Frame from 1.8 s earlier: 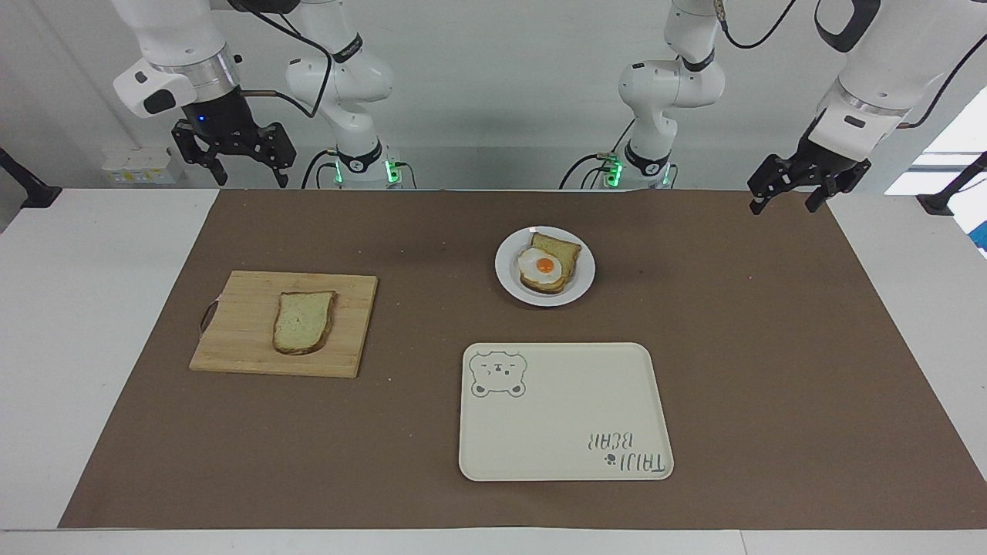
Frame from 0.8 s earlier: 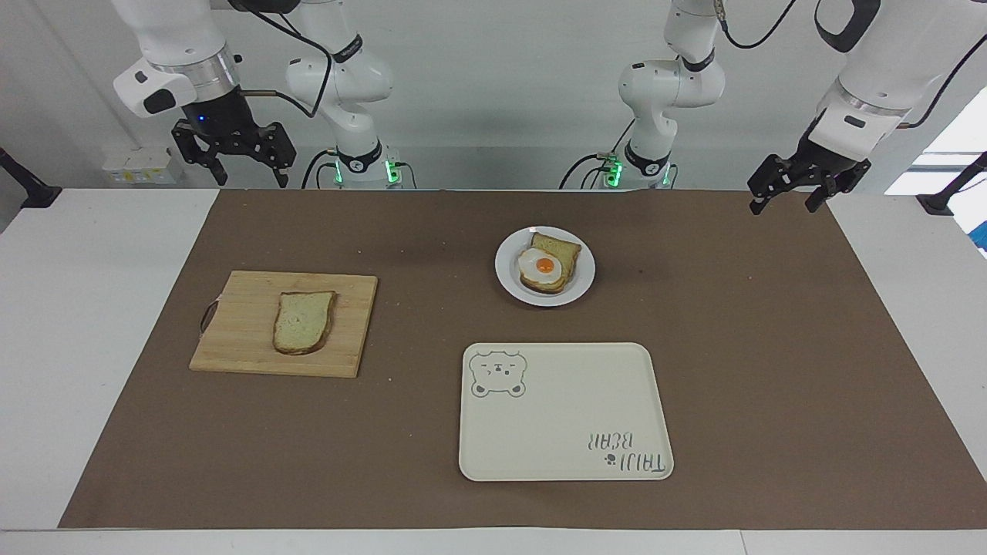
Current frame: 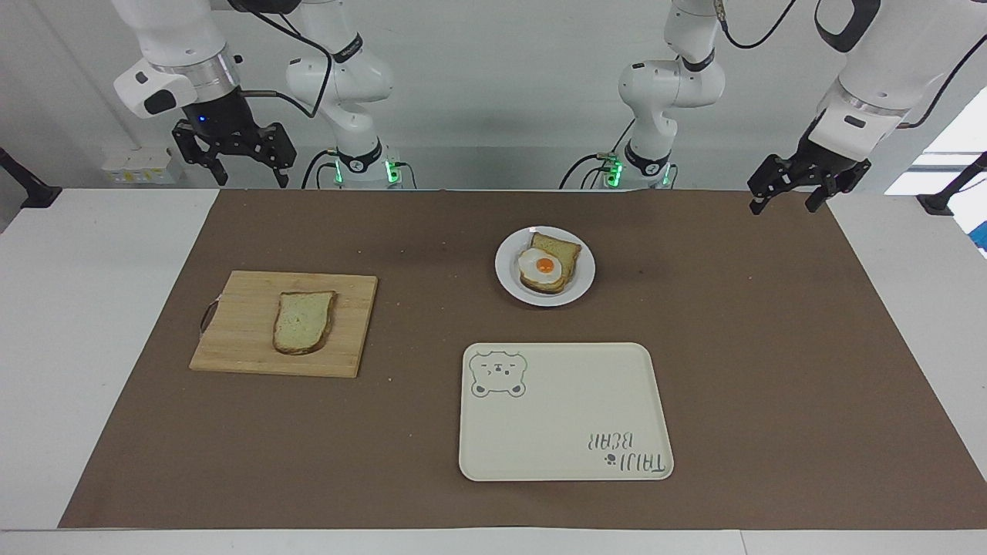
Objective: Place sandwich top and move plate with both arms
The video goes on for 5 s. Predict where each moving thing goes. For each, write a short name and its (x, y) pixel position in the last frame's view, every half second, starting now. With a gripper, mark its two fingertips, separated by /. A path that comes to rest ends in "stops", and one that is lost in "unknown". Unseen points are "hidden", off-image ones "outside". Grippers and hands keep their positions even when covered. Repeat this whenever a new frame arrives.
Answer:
robot's right gripper: (225, 181)/(282, 184) (225, 181)/(282, 184) (225, 181)/(282, 184) (224, 181)/(281, 183) (227, 203)/(282, 206) (232, 241)/(285, 241) (236, 292)/(285, 290) (247, 317)/(293, 313) (255, 328)/(296, 322) stops

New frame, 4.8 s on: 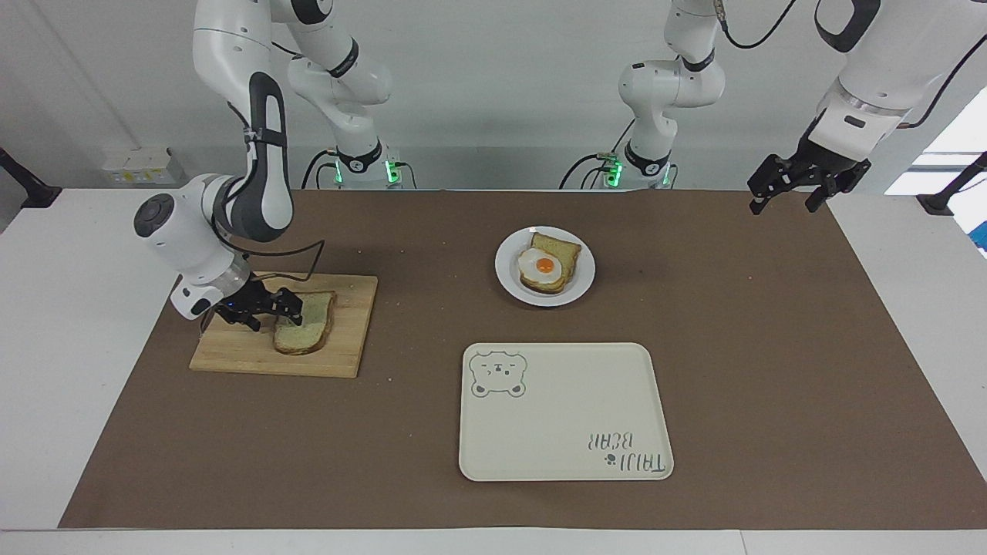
top bread slice: (304, 322) (304, 322) (304, 322) (305, 324) (311, 295) (358, 288) (435, 268) (496, 247) (533, 243) (547, 251) (550, 257)
robot's right gripper: (259, 328)/(298, 322) (270, 330)/(298, 326) (279, 330)/(291, 329) (281, 328)/(286, 327) (286, 300)/(292, 298) (336, 292)/(342, 290) (412, 274)/(419, 272) (475, 247)/(481, 245) (511, 249)/(517, 247) (536, 258)/(542, 257) (531, 263)/(536, 262)

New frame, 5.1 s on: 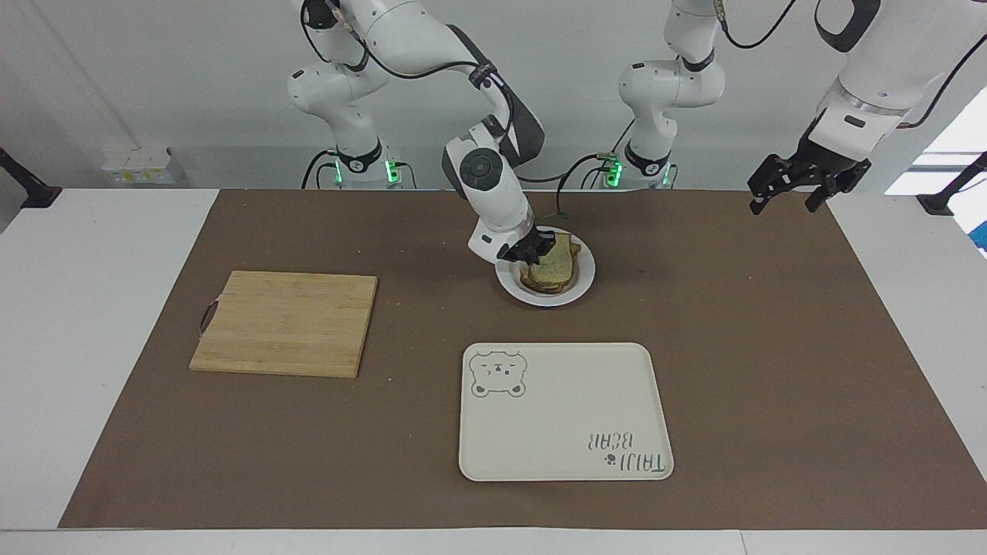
robot's left gripper: (758, 210)/(809, 207) (758, 210)/(809, 207) (757, 210)/(808, 207) (736, 208)/(787, 208) (694, 227)/(737, 234) (635, 251)/(674, 262) (599, 266)/(625, 276) (577, 268)/(599, 277) (575, 271)/(592, 278) (565, 267)/(575, 271) (574, 270)/(577, 271)
robot's right gripper: (530, 263)/(536, 262) (527, 266)/(537, 264) (500, 282)/(540, 273) (445, 290)/(489, 283) (399, 269)/(446, 267) (333, 249)/(382, 250) (280, 229)/(329, 233) (236, 198)/(291, 203) (212, 177)/(270, 181) (218, 167)/(275, 170) (221, 166)/(278, 170)

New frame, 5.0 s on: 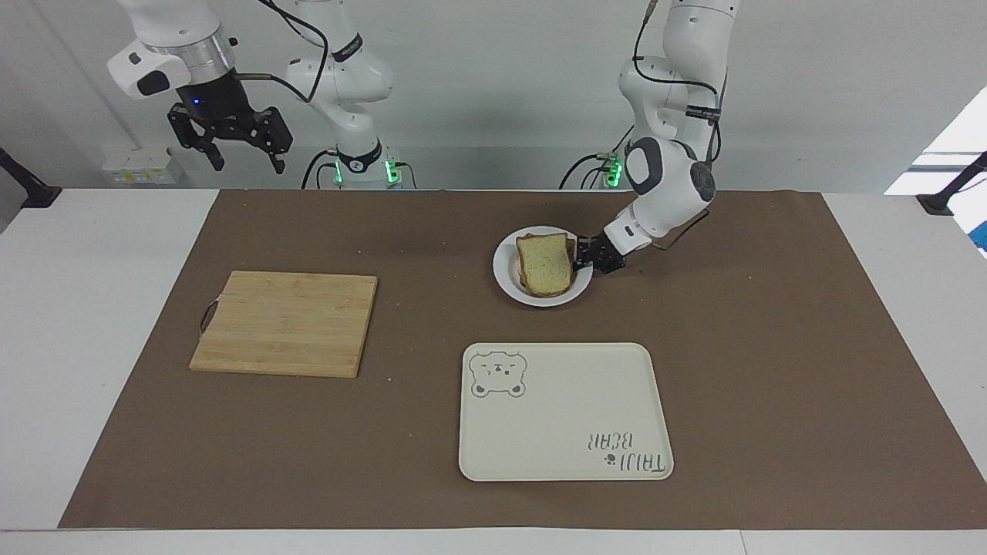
top bread slice: (544, 264) (551, 268) (561, 276) (575, 306) (584, 349) (582, 393) (557, 395) stops
white round plate: (543, 267) (550, 271) (561, 279) (574, 308) (582, 351) (581, 395) (556, 396) stops
bread slice with fried egg: (546, 265) (552, 268) (563, 276) (576, 306) (584, 348) (582, 392) (558, 393) stops
robot's left gripper: (574, 270)/(577, 271) (584, 269)/(587, 271) (597, 274)/(598, 276) (616, 306)/(618, 308) (621, 349)/(623, 350) (621, 387)/(623, 388) (598, 389)/(601, 391) (629, 389)/(653, 399) (671, 365)/(710, 370) (734, 307)/(785, 308) (754, 224)/(808, 224)

